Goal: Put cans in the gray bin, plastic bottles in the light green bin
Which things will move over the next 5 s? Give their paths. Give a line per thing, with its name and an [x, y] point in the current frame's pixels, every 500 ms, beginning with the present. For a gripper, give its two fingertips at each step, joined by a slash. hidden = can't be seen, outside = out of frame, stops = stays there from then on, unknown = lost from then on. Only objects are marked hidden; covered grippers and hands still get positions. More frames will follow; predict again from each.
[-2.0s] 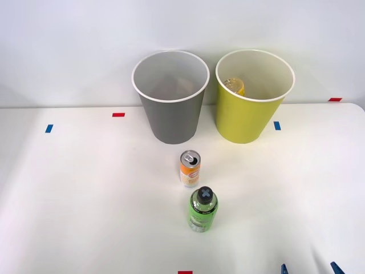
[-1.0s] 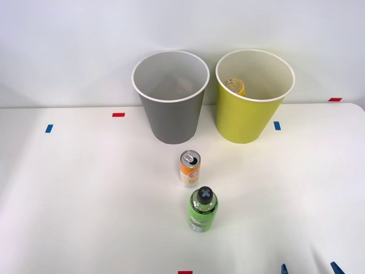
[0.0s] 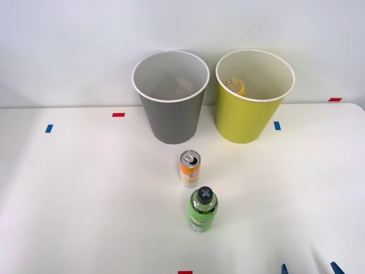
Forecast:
robot's right gripper: [287, 267]/[332, 265] [287, 267]/[332, 265] [287, 267]/[332, 265] [281, 272]/[325, 269] outside/[310, 259] [239, 267]/[280, 240] [215, 253]/[255, 226] [195, 230]/[233, 204] [185, 217]/[221, 193] [186, 208]/[213, 190] [201, 197]/[205, 194]

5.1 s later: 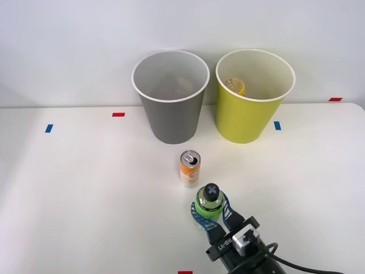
green plastic bottle with black cap: [208, 207] [229, 178] [249, 149] [262, 113] [260, 70] [261, 55] [263, 40] [264, 34] [259, 66] [254, 96] [259, 95]
robot's right gripper: [200, 197]/[205, 194] [213, 192]/[217, 189] [239, 161]/[244, 158] [251, 102]/[257, 100] [251, 56]/[256, 55] [266, 22]/[271, 21] [263, 15]/[268, 15] [258, 15]/[269, 14] [248, 16]/[286, 11] [262, 43]/[303, 37] [288, 94]/[332, 94]

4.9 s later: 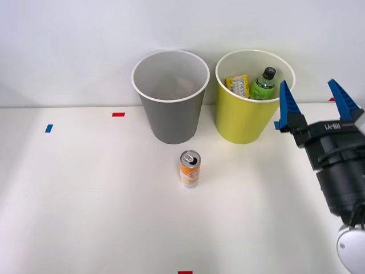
robot's right gripper: [287, 83]/[330, 82] [287, 141]/[332, 141] [283, 177]/[330, 175] [283, 194]/[328, 190] [285, 204]/[329, 199] [280, 211]/[321, 208] [283, 237]/[324, 232] [268, 246]/[309, 239] stops

